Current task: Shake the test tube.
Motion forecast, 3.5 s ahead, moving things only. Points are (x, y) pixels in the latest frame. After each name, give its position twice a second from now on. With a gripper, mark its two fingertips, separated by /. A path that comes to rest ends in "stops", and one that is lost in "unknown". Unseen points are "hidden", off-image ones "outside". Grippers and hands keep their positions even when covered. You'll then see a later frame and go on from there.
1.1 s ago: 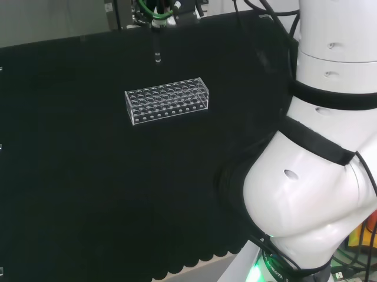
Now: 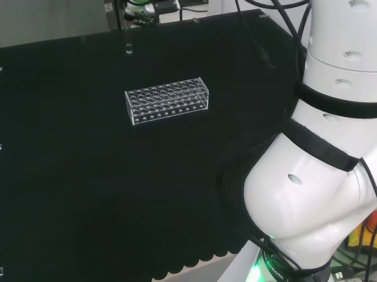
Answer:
clear glass test tube: (128, 33) (152, 31) (176, 30) (205, 19) (177, 28) (166, 27) (155, 27) (148, 26)
robot gripper: (124, 18)/(133, 20) (147, 16)/(156, 18) (170, 15)/(178, 16) (198, 5)/(207, 6) (172, 12)/(181, 13) (161, 12)/(170, 13) (150, 12)/(159, 13) (143, 12)/(152, 13)

